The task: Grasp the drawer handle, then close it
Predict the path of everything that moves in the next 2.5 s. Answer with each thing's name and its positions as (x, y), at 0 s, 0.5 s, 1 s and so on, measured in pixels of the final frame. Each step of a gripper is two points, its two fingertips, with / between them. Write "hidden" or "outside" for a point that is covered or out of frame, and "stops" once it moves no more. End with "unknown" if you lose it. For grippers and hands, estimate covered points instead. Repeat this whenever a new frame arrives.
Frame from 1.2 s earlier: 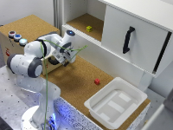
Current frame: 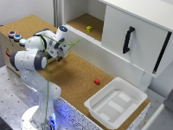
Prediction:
wooden drawer with black handle: (41, 50) (38, 48) (35, 46) stops
gripper: (58, 54)/(56, 52) (54, 51)/(52, 50) (51, 50)/(50, 48) (53, 49)/(47, 44) (55, 46)/(48, 41) (59, 47)/(52, 42)

